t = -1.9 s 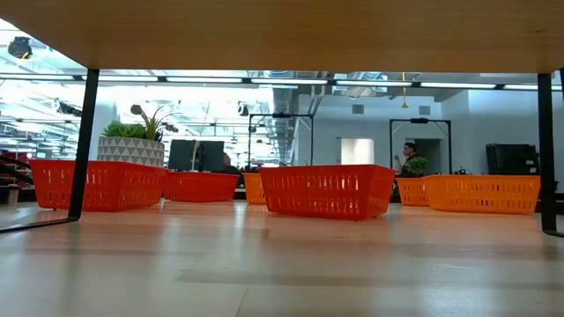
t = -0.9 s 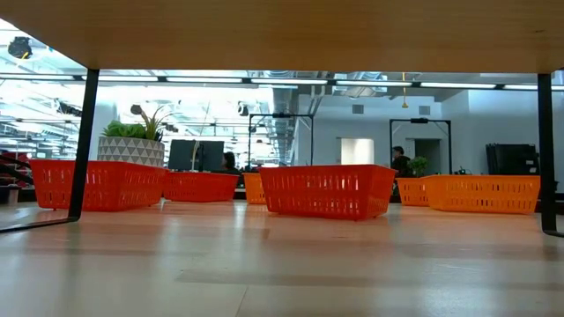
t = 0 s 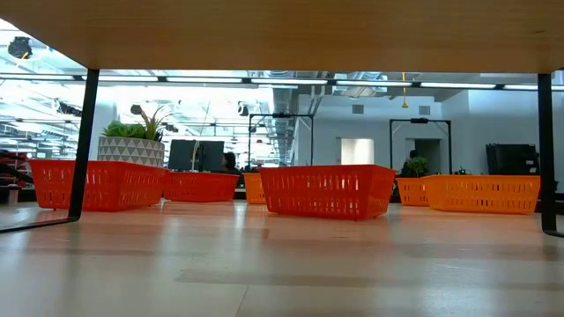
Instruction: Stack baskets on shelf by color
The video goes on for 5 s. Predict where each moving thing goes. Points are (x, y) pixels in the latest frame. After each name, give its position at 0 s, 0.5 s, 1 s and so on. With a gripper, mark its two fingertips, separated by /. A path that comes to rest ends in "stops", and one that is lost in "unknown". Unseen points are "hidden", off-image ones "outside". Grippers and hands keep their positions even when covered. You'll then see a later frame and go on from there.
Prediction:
right gripper: outside outside outside outside outside outside outside (332, 107)/(345, 114) (338, 145)/(349, 151) (344, 171)/(351, 176) (351, 185)/(356, 189)

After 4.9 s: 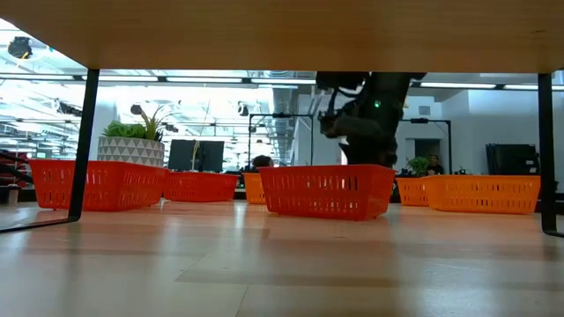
red plastic basket: (327, 191) (335, 191) (330, 90) hidden hidden hidden hidden hidden hidden hidden hidden
right gripper: (351, 184)/(357, 188) (351, 188)/(354, 189) (347, 88)/(351, 90) outside outside outside outside outside outside outside outside

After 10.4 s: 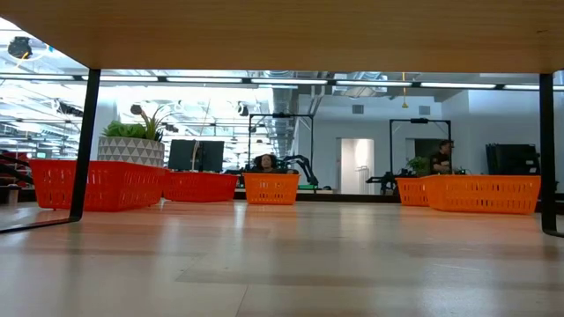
red plastic basket: (97, 185) (97, 185) (97, 185) (98, 180) (122, 180) (160, 187) (171, 187) (171, 187) (171, 187) hidden hidden
left gripper: outside outside (117, 102)/(131, 106) (93, 136)/(110, 138) (92, 175)/(110, 173) (133, 172)/(149, 166) (150, 133)/(167, 124) (149, 95)/(166, 82) (144, 95)/(163, 82) (143, 96)/(161, 83) (142, 97)/(159, 84)

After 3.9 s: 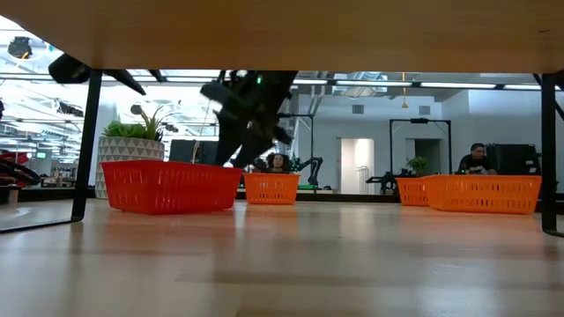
left gripper: (144, 95)/(164, 82) (143, 96)/(162, 83) (143, 96)/(160, 84) (142, 97)/(158, 85) (141, 97)/(157, 85) stops

